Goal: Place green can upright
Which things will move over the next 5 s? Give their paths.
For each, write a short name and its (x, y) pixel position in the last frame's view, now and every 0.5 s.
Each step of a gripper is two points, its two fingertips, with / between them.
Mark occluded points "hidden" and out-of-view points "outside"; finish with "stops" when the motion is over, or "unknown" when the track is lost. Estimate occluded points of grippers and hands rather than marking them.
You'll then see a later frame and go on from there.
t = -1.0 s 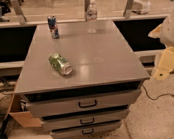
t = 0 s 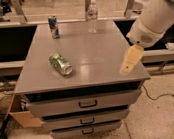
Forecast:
green can: (60, 64) (60, 64) (60, 64) (60, 64) (60, 64) (60, 64) (60, 64) (63, 59) (62, 60) (65, 58) (66, 51)
robot gripper: (123, 73)/(127, 36) (102, 66)/(113, 35) (83, 62)/(98, 36) (68, 61)/(87, 38) (59, 63)/(81, 44) (50, 65)/(75, 49) (45, 68)/(70, 53) (52, 66)/(67, 54) (53, 65)/(65, 55) (55, 63)/(67, 52) (56, 55)/(67, 45)

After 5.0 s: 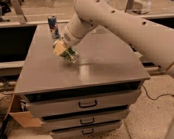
green can: (66, 51) (72, 42) (83, 37) (83, 37) (83, 39) (83, 42) (84, 48) (85, 50) (86, 53) stops
robot gripper: (56, 55)/(67, 45) (62, 43)/(71, 35) (73, 36)/(81, 28) (74, 37)/(81, 28) (74, 38)/(81, 30) (75, 41)/(82, 33) (76, 47)/(82, 38) (77, 50)/(84, 41) (79, 53)/(85, 44) (91, 56)/(97, 41) (103, 59)/(110, 37)

